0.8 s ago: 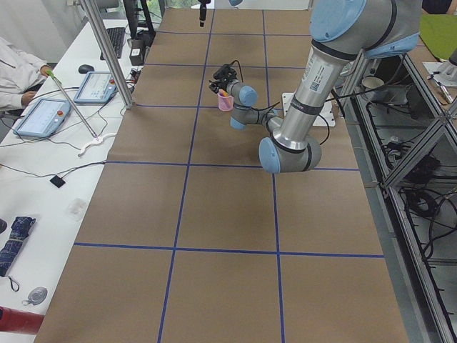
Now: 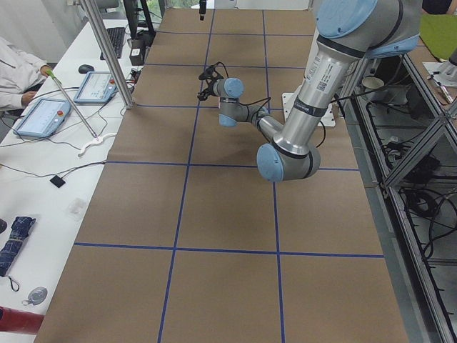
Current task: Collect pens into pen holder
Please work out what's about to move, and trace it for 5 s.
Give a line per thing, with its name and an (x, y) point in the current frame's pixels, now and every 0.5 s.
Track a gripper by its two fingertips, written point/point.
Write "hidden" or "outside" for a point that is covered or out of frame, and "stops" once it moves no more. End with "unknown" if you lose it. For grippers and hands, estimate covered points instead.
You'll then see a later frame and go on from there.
robot's left gripper: (199, 95)/(210, 84) (185, 118)/(197, 107) (171, 149)/(185, 136) (162, 186)/(177, 168) (182, 233)/(193, 210) (215, 258)/(221, 232) (226, 264)/(229, 237) stops
robot's right gripper: (201, 21)/(200, 15) (206, 12)/(204, 6) (217, 6)/(215, 0) (228, 6)/(227, 0) (230, 6)/(228, 0) stops

